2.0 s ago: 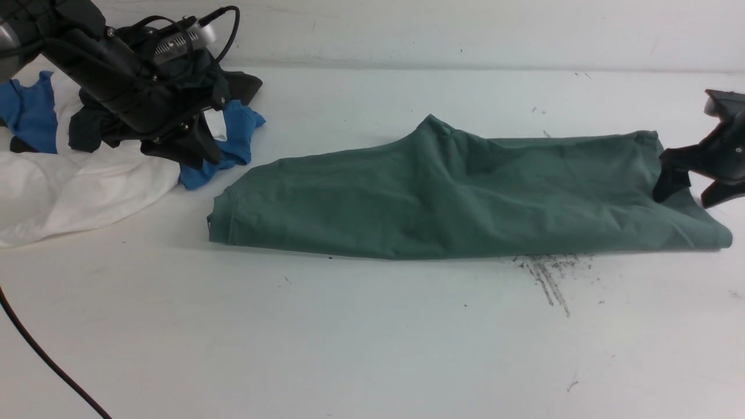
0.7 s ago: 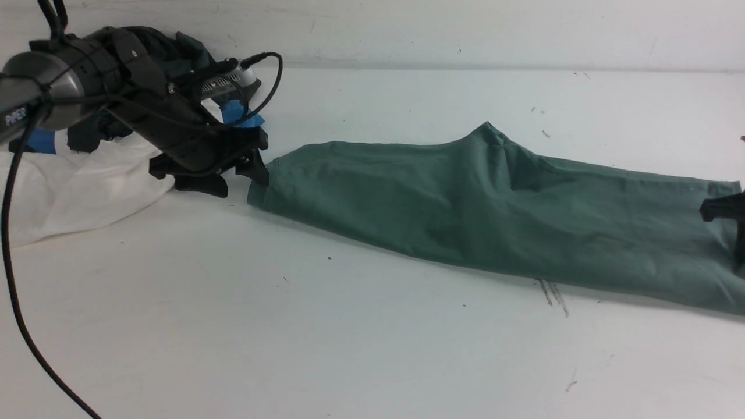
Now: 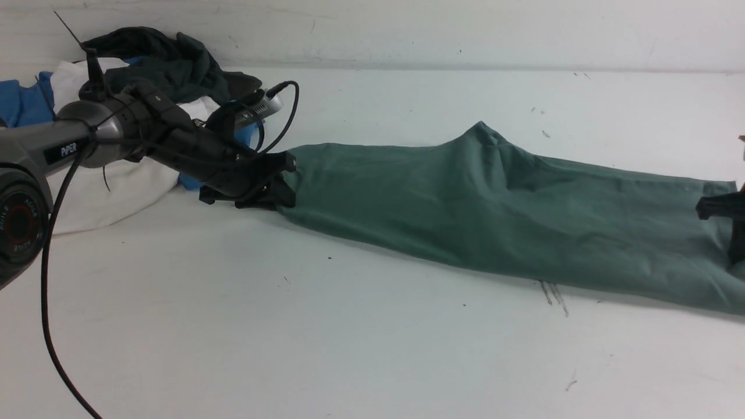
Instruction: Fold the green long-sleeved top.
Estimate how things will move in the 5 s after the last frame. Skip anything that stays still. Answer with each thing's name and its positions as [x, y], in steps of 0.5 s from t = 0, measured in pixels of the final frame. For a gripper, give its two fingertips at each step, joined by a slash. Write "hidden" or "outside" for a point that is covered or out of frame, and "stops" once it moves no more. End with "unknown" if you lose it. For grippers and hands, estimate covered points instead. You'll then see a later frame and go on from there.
green long-sleeved top: [519, 219] [480, 249] [467, 287] [459, 293] [498, 298] [536, 303] [544, 304] [544, 304] [544, 304] [548, 302] [560, 298]
robot's left gripper: [289, 207]/[293, 205] [206, 237]/[208, 237] [177, 291]/[180, 290] [164, 213]/[167, 212] [413, 196]/[416, 196] [620, 265]/[623, 266] [616, 287]/[643, 299] [471, 8]/[515, 9] [371, 77]/[372, 77] [350, 94]/[350, 94] [349, 94]/[349, 94]
robot's right gripper: [737, 261]/[740, 261] [703, 268]/[706, 269] [712, 285]/[721, 286] outside outside outside outside [719, 289]/[728, 292] [608, 263]/[645, 262] [591, 291]/[620, 293] [640, 241]/[649, 240]

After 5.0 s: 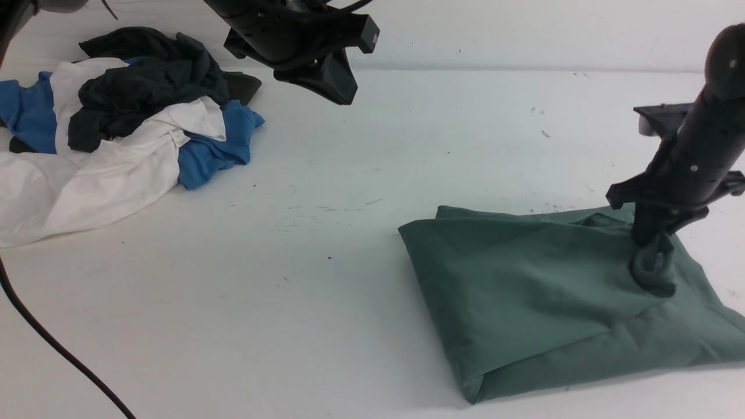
robot's left gripper: [349, 94]/[349, 94] [349, 94]/[349, 94] [349, 94]/[349, 94] [341, 95]/[341, 95] [337, 95]/[337, 95] [337, 95]/[337, 95] [335, 95]/[335, 95] [328, 96]/[328, 96] [328, 87]/[328, 87] outside [130, 221]/[130, 221]
robot's right gripper: [640, 241]/[649, 240] [665, 207]/[697, 204] [662, 299]/[662, 299] outside outside outside outside outside outside outside outside

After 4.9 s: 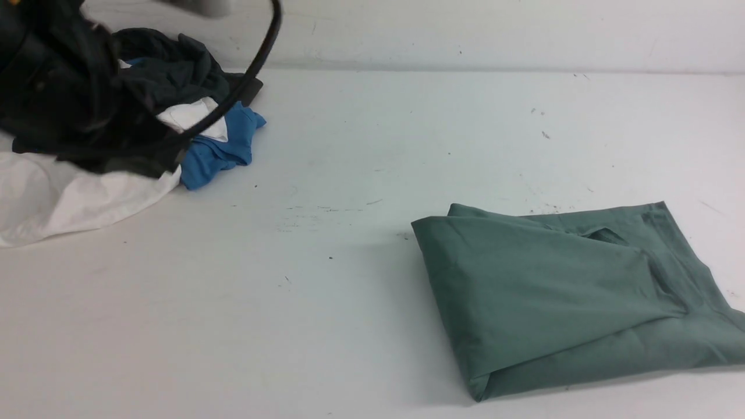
robot's left gripper: [154, 168]/[154, 168] [116, 400]/[116, 400] [126, 362]/[126, 362] [107, 206]/[107, 206] [97, 183]/[97, 183] [56, 366]/[56, 366] outside stops

